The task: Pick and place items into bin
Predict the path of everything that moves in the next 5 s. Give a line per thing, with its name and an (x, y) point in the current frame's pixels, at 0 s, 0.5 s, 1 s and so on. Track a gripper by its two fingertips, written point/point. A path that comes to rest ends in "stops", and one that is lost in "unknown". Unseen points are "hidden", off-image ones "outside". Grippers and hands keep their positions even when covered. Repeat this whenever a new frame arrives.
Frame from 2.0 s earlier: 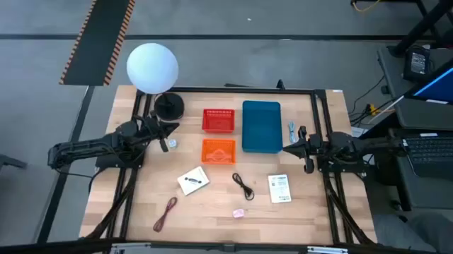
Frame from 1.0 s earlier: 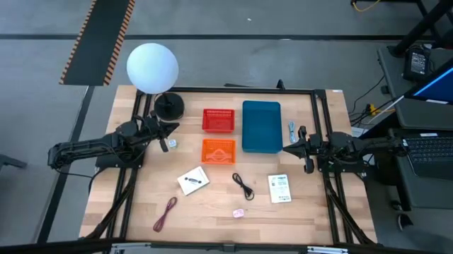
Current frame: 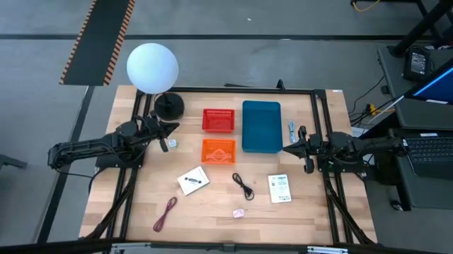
robot's left gripper: (180, 125)/(180, 125) (180, 125)/(180, 125) (180, 125)/(180, 125) (180, 125)/(180, 125) (180, 125)/(180, 125) (180, 125)/(180, 125) (178, 125)/(178, 125) (185, 123)/(185, 123) (196, 123)/(197, 123) stops
robot's right gripper: (284, 149)/(284, 149) (284, 149)/(284, 149) (284, 149)/(284, 149) (284, 149)/(284, 149) (284, 149)/(284, 149) (285, 148)/(285, 148) (285, 140)/(285, 140) (280, 135)/(280, 135) (280, 135)/(280, 135) (289, 142)/(289, 142) (293, 132)/(293, 132)

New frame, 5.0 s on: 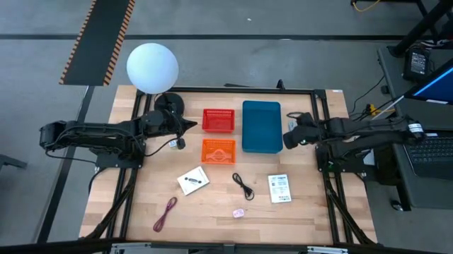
white coiled cable: (292, 132) (292, 132) (292, 132) (292, 132) (292, 132) (292, 132) (292, 132) (294, 132) (295, 132) (295, 131) (293, 120)
robot's right gripper: (293, 132)/(293, 132) (295, 131)/(295, 131) (292, 127)/(297, 126) (293, 125)/(300, 124) (292, 122)/(299, 121) (291, 128)/(297, 126) (291, 131)/(298, 130) (294, 134)/(301, 133) (295, 133)/(298, 133) (296, 133)/(297, 133) (292, 121)/(292, 121)

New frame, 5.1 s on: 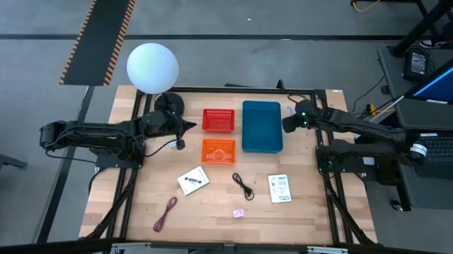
white coiled cable: (292, 117) (284, 112) (273, 126) (273, 129) (270, 128) (255, 128) (238, 131) (228, 131) (221, 131) stops
robot's left gripper: (196, 124)/(196, 125) (196, 124)/(196, 125) (196, 125)/(196, 125) (199, 125)/(199, 125) (209, 128)/(209, 128) (216, 125)/(216, 126) (217, 129)/(218, 136) (220, 126)/(220, 135) (220, 127)/(220, 134) stops
robot's right gripper: (291, 117)/(291, 117) (282, 114)/(283, 114) (271, 127)/(271, 127) (271, 130)/(271, 129) (268, 129)/(268, 128) (253, 130)/(253, 129) (236, 131)/(236, 131) (223, 134)/(223, 134) (218, 134)/(218, 133) (218, 134)/(218, 133) (220, 133)/(220, 129)

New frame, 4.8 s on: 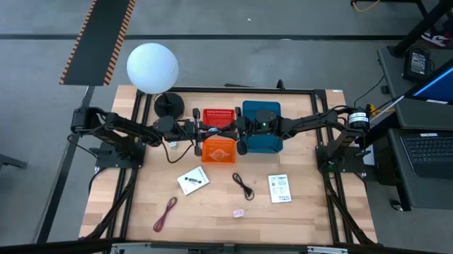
white coiled cable: (218, 131) (218, 131) (207, 128) hidden hidden hidden hidden hidden hidden (214, 123) (214, 123)
robot's left gripper: (220, 130)/(220, 131) (219, 128)/(219, 129) (210, 125)/(210, 126) (216, 122)/(216, 123) (222, 118)/(222, 118) (220, 117)/(220, 118) (219, 118)/(219, 121) (220, 114)/(220, 119) (223, 110)/(223, 115) (210, 125)/(210, 128) (193, 142)/(193, 143)
robot's right gripper: (218, 133)/(218, 131) (229, 133)/(228, 126) (239, 129)/(240, 123) (247, 126)/(247, 126) (247, 125)/(247, 125) (247, 125)/(247, 125) (247, 125)/(247, 125) (247, 125)/(247, 125) (247, 126)/(247, 125) (247, 129)/(247, 129) (246, 132)/(246, 132)

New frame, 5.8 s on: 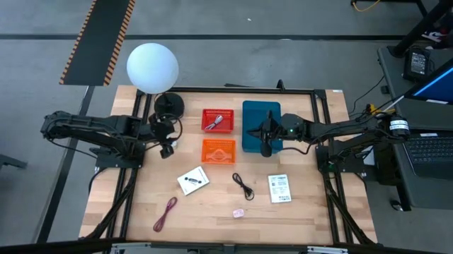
green and white charger plug: (173, 143) hidden hidden hidden hidden hidden hidden hidden hidden (202, 155) (207, 154)
robot's left gripper: (175, 132)/(177, 139) (176, 137)/(179, 145) (172, 133)/(176, 141) (171, 139)/(175, 147) (171, 139)/(174, 147) (172, 143)/(174, 149) (167, 146)/(169, 152) (174, 142)/(175, 149) (191, 147)/(190, 154) (201, 150)/(200, 157) (209, 150)/(207, 157)
robot's right gripper: (246, 132)/(246, 132) (246, 132)/(246, 131) (246, 131)/(246, 131) (244, 132)/(244, 132) (243, 132)/(243, 132) (243, 132)/(243, 132) (243, 132)/(243, 132) (243, 132)/(243, 132) (245, 134)/(245, 134) (245, 142)/(245, 142) (245, 143)/(245, 143)

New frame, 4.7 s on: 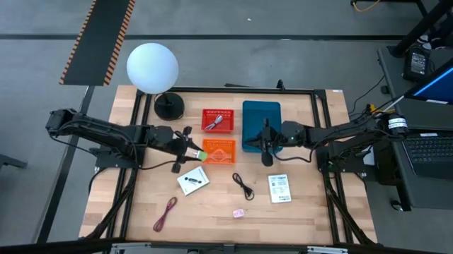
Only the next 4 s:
green and white charger plug: (202, 155) (210, 154) (219, 152) (224, 151) (225, 152) hidden hidden hidden (212, 147)
robot's left gripper: (203, 152)/(202, 159) (215, 151)/(213, 158) (222, 147)/(221, 153) (225, 150)/(224, 156) (226, 150)/(225, 157) (226, 147)/(225, 156) (229, 149)/(227, 157) (219, 152)/(218, 159) (208, 171)/(208, 174)

